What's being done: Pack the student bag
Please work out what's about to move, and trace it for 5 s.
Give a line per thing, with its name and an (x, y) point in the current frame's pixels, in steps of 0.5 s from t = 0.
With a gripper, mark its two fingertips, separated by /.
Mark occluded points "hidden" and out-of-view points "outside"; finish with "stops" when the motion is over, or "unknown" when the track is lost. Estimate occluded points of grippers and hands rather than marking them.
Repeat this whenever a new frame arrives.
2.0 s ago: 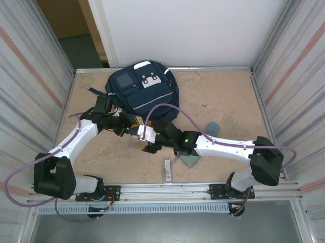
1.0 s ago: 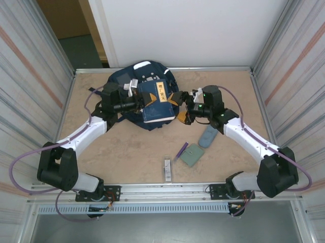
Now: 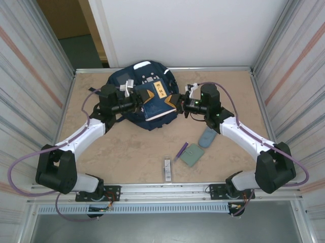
navy blue backpack: (143, 95) (143, 95) (143, 95) (143, 95) (147, 96) (152, 99) (155, 100) (157, 98) (158, 96) (158, 94) (158, 93)
blue book with yellow label: (156, 99) (185, 92) (198, 91) (199, 94) (187, 103) (167, 107) (154, 100) (154, 93) (156, 91) (158, 88) (158, 87)
robot's left gripper: (151, 98)/(153, 94) (145, 102)/(159, 110) (152, 96)/(161, 108) (157, 102)/(157, 103) (153, 79)/(153, 79) (155, 71)/(155, 72) (158, 75)/(158, 75) (158, 77)/(158, 78) (158, 77)/(158, 78) (159, 79)/(159, 80) (158, 83)/(158, 83)
robot's right gripper: (166, 100)/(167, 101) (197, 93)/(198, 94) (209, 93)/(210, 95) (209, 95)/(210, 96) (202, 105)/(203, 106) (173, 106)/(173, 107) (159, 98)/(159, 99) (159, 91)/(160, 93) (159, 88)/(161, 91) (158, 84)/(159, 85) (159, 88)/(161, 91)

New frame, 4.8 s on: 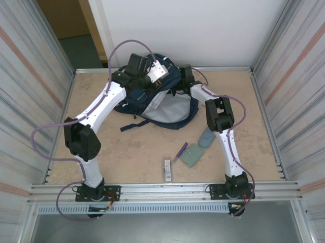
navy blue backpack: (157, 93) (158, 94) (160, 96) (157, 98) (157, 99) (157, 99) (156, 99) (156, 99) (146, 99) (137, 102) (135, 103)
blue book with yellow label: (159, 86) (157, 90) (158, 91) (156, 92) (157, 93) hidden hidden hidden hidden hidden hidden
robot's left gripper: (159, 82)/(159, 83) (156, 82)/(157, 82) (158, 82)/(158, 82) (156, 82)/(157, 82) (156, 83)/(157, 84) (150, 93)/(156, 95) (119, 92)/(126, 90) (124, 101)/(129, 99) (122, 107)/(123, 106) (119, 124)/(120, 124) (112, 129)/(115, 126)
robot's right gripper: (157, 85)/(158, 87) (161, 87)/(164, 92) (166, 91)/(169, 95) (169, 92)/(173, 95) (174, 97)/(179, 99) (181, 93)/(187, 93) (170, 107)/(179, 104) (161, 128)/(169, 124) (169, 124)/(177, 122) (173, 107)/(181, 107) (145, 137)/(154, 132)

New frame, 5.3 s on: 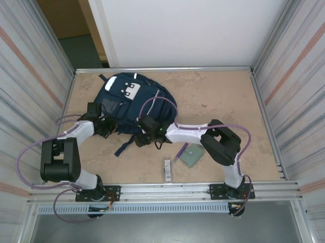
navy blue backpack: (135, 103) (129, 104) (130, 105) (131, 106) (131, 106) (130, 106) (130, 107) (129, 108) (128, 107) (137, 103) (137, 100)
robot's left gripper: (115, 127)/(115, 127) (119, 124)/(119, 124) (121, 125)/(121, 125) (121, 126)/(121, 126) (122, 126)/(122, 125) (122, 127)/(122, 127) (119, 132)/(119, 132) (117, 133)/(118, 133) (113, 132)/(113, 132) (116, 121)/(116, 121) (108, 120)/(113, 112)
robot's right gripper: (138, 139)/(147, 135) (149, 123)/(159, 121) (129, 139)/(136, 130) (130, 134)/(135, 128) (127, 130)/(130, 127) (128, 130)/(130, 129) (132, 138)/(133, 137) (137, 139)/(138, 139) (156, 135)/(156, 134) (162, 133)/(162, 133) (134, 136)/(134, 136)

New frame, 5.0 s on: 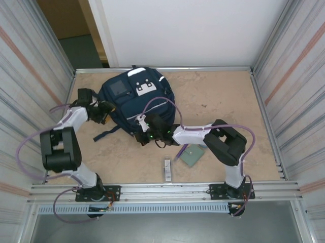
navy blue backpack: (137, 100) (136, 102) (135, 104) (137, 105) (143, 105) stops
robot's left gripper: (109, 117)/(113, 110) (118, 136)/(123, 130) (113, 132)/(113, 132) (115, 121)/(115, 121) (105, 120)/(111, 113) (118, 135)/(124, 129) (119, 132)/(119, 132) (118, 132)/(118, 132) (109, 127)/(115, 122) (117, 117)/(123, 111) (119, 121)/(125, 115)
robot's right gripper: (135, 135)/(136, 135) (128, 140)/(128, 140) (140, 138)/(140, 138) (155, 133)/(156, 133) (132, 133)/(132, 133) (129, 137)/(130, 137) (143, 136)/(143, 136) (174, 124)/(174, 124) (177, 123)/(185, 121) (192, 96)/(212, 95) (207, 105)/(227, 105)

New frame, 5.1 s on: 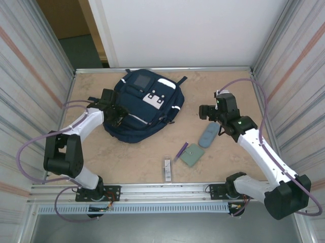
navy blue backpack: (145, 105) (144, 105) (144, 104) (144, 104) (144, 105) (145, 106) (147, 108) (148, 108) (150, 107) (152, 105) (154, 104)
robot's left gripper: (120, 121)/(126, 114) (123, 113)/(123, 113) (126, 104)/(126, 104) (127, 104)/(127, 104) (126, 105)/(127, 105) (125, 108)/(125, 107) (124, 110)/(124, 109) (125, 109)/(126, 109) (127, 110)/(127, 110) (131, 111)/(131, 110) (132, 111)/(133, 111)
robot's right gripper: (205, 108)/(224, 108) (178, 111)/(193, 109) (164, 114)/(172, 111) (164, 116)/(169, 115) (165, 119)/(166, 118) (161, 123)/(161, 123) (153, 133)/(154, 132) (161, 121)/(162, 121) (156, 132)/(157, 131) (138, 136)/(140, 136) (141, 134)/(147, 133)

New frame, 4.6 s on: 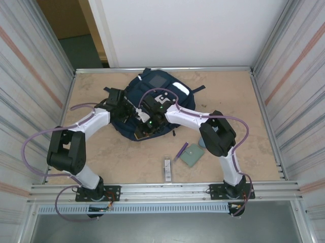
navy blue backpack: (153, 105) (154, 104) (155, 103) (159, 103) (160, 103) (161, 103) (161, 103) (161, 103) (161, 103) (163, 101) (166, 96)
robot's left gripper: (131, 111)/(131, 111) (133, 111)/(133, 111) (136, 110)/(136, 109) (141, 110)/(141, 109) (142, 110)/(143, 110) (144, 110)/(144, 110) (144, 110)/(144, 109) (144, 110)/(145, 110) (144, 111)/(145, 110) (145, 109)/(145, 109) (138, 97)/(141, 94)
robot's right gripper: (137, 137)/(140, 137) (144, 133)/(151, 131) (165, 117)/(173, 113) (159, 124)/(163, 114) (162, 124)/(163, 113) (163, 126)/(164, 115) (165, 129)/(165, 117) (166, 128)/(166, 116) (171, 125)/(171, 113) (167, 119)/(167, 116) (161, 106)/(161, 105)

